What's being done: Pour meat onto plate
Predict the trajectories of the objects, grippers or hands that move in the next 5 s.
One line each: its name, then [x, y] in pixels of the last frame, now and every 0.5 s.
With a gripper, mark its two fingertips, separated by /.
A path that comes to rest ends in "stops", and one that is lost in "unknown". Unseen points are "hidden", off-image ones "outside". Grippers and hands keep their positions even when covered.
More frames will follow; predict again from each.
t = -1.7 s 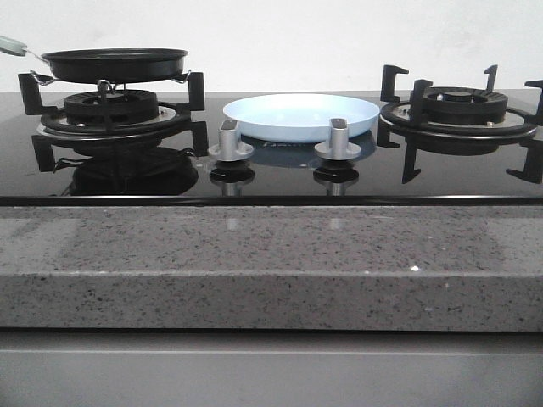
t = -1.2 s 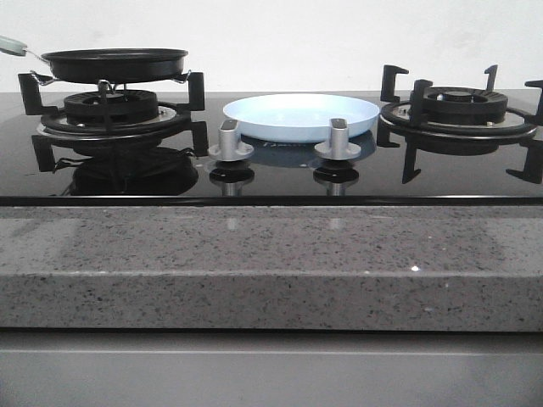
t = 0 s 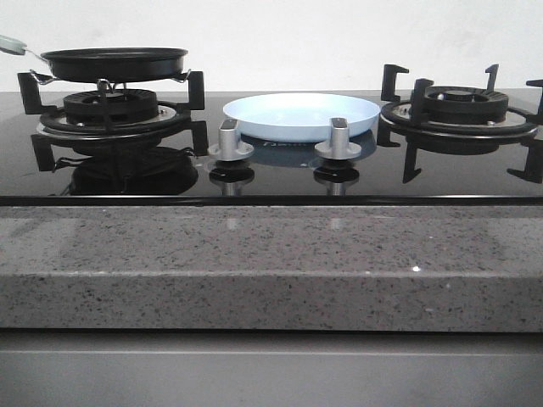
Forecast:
light blue plate: [301, 117] [301, 117] [301, 117] [301, 117] [301, 117] [301, 117] [301, 117] [301, 117] [299, 117] [288, 115] [280, 93]
robot's right gripper: outside outside outside outside outside [427, 13]/[473, 18] [355, 52]/[393, 55] [341, 93]/[376, 94] [348, 112]/[374, 111] [351, 112]/[353, 112] [347, 75]/[349, 75]

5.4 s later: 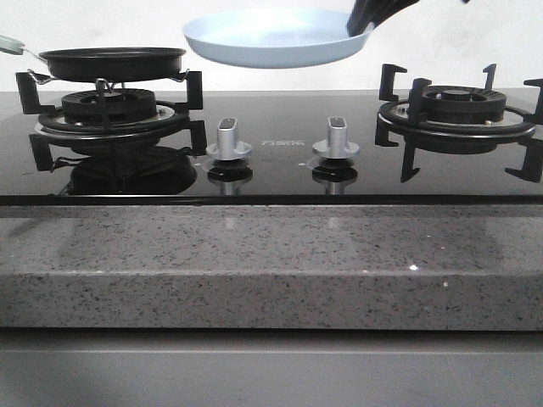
light blue plate: [278, 38] [293, 65] [309, 92] [318, 107] [324, 115] [327, 120] stops
black frying pan: [113, 65] [113, 65] [113, 65] [113, 65] [113, 65] [113, 65] [113, 65] [113, 65] [113, 65] [112, 56] [112, 19]
robot's right gripper: [356, 31]/[358, 32] [402, 42]/[404, 43] [408, 91]/[410, 92] [417, 98]/[420, 99] stops

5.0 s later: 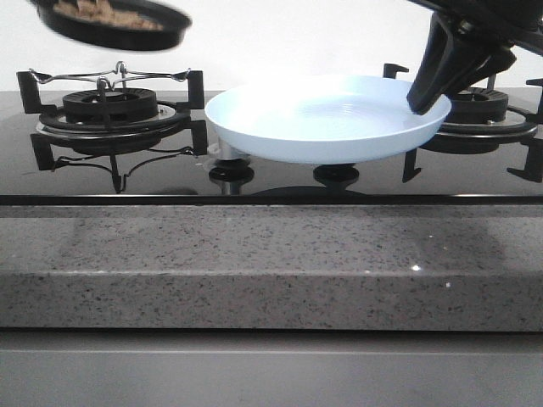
black frying pan: [111, 20] [184, 1] [240, 18] [267, 38] [276, 28] [280, 3] [286, 0] [286, 0] [213, 0] [149, 15] [117, 39]
brown meat pieces: [107, 16] [238, 4] [251, 31] [271, 66] [282, 69] [290, 80] [293, 99] [294, 110] stops

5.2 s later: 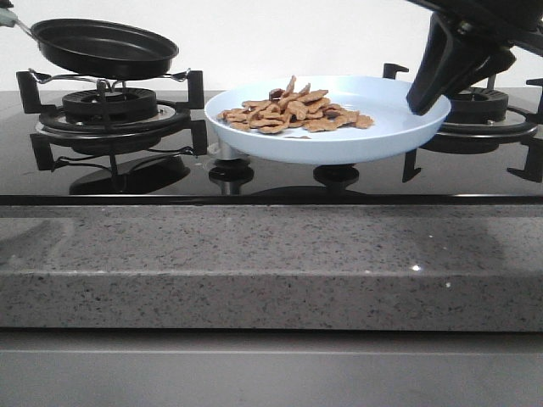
light blue plate: [327, 120] [327, 120] [327, 120] [327, 120] [327, 120] [327, 120] [326, 115] [311, 94] [282, 83] [284, 104] [285, 115]
black frying pan: [104, 48] [106, 52] [109, 58] [110, 64] stops
brown meat pieces: [294, 111] [294, 111] [294, 111] [294, 111] [294, 111] [294, 111] [292, 107] [282, 88] [260, 80] [264, 101] [265, 112]
robot's right gripper: [419, 101]/[421, 102] [419, 101]/[421, 102] [419, 101]/[421, 102] [419, 101]/[421, 102] [419, 101]/[421, 102] [419, 101]/[421, 102] [419, 101]/[421, 102] [397, 67]/[400, 68] [352, 69]/[354, 69] [349, 97]/[351, 97] [348, 89]/[374, 93]

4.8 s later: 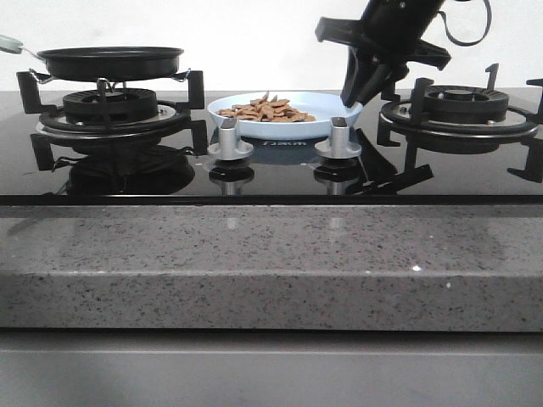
robot's right gripper: [347, 97]/[359, 100] [364, 19]/[395, 24] outside/[499, 1] outside outside stops

